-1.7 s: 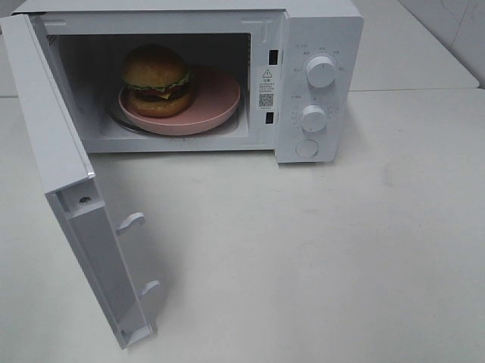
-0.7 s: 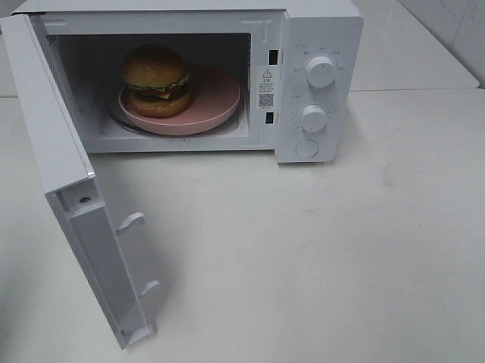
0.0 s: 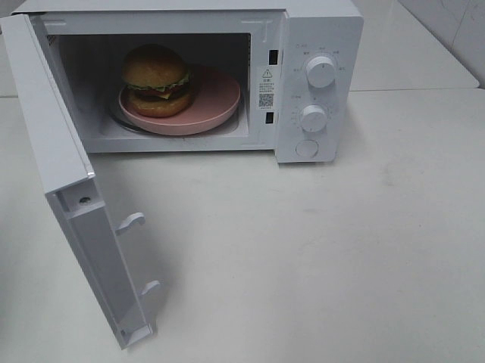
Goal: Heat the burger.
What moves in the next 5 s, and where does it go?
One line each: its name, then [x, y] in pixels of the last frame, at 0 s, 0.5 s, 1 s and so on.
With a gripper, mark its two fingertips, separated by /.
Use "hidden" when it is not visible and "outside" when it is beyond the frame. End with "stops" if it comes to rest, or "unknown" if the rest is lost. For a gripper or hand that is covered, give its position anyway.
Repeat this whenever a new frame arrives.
white microwave door: [74, 175] [74, 175] [74, 175] [92, 162] [127, 138] [153, 114] [159, 97] [157, 92] stops
left gripper: outside outside outside outside [90, 87]/[94, 92] [118, 76]/[123, 79] [166, 63]/[172, 65] [201, 63]/[207, 65] [198, 63]/[204, 64] [197, 133]/[203, 135] [196, 189]/[202, 192]

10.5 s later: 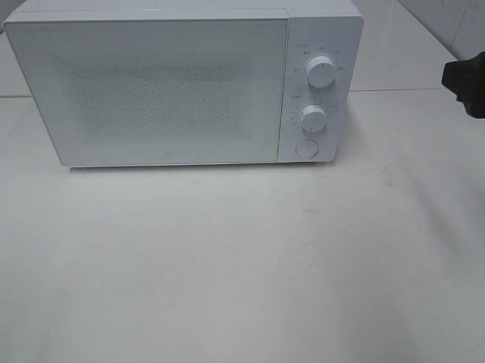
right gripper: [444, 76]/[448, 71] [415, 92]/[420, 87] [373, 108]/[378, 104] [331, 121]/[336, 119] [295, 121]/[330, 120] [280, 119]/[348, 119] [285, 119]/[344, 119] [289, 119]/[339, 119] [294, 119]/[333, 119] [300, 118]/[326, 120] [301, 115]/[325, 124]

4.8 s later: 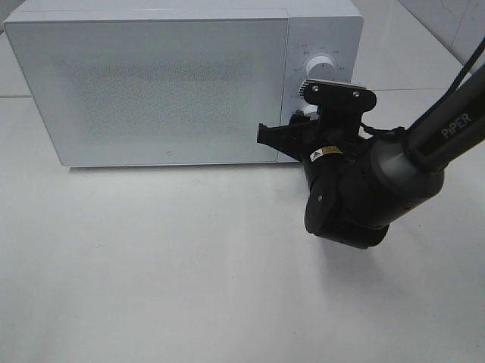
right gripper: [300, 116]/[326, 122] [302, 112]/[324, 126] [307, 109]/[320, 129] [311, 107]/[316, 130] [314, 107]/[312, 131] [316, 107]/[310, 131] [318, 107]/[308, 130] [318, 107]/[308, 130] [317, 103]/[308, 137] [314, 99]/[314, 165] [314, 129]/[333, 193]

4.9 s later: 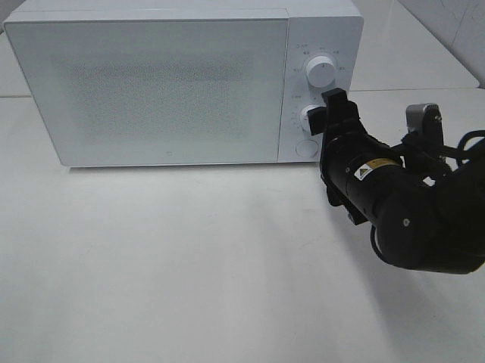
right gripper: [314, 118]/[333, 189] [317, 173]/[331, 209] [319, 228]/[328, 229] [366, 238]/[372, 231] [411, 225]/[415, 217] outside outside outside outside outside [449, 45]/[453, 38]

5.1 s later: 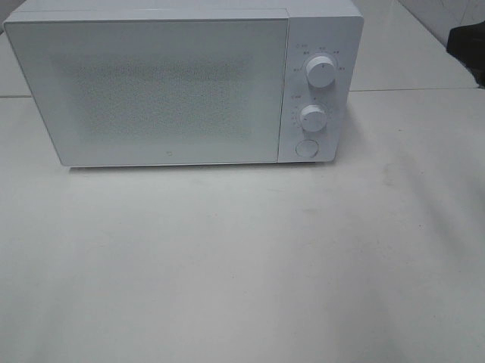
right gripper: [449, 45]/[453, 38] [403, 84]/[408, 78] [357, 122]/[362, 118] [314, 159]/[320, 157] [313, 153]/[319, 154] [335, 141]/[338, 147] [338, 161]/[338, 167] [321, 171]/[322, 177] [309, 155]/[310, 161] [306, 147]/[306, 153] [308, 146]/[308, 151]

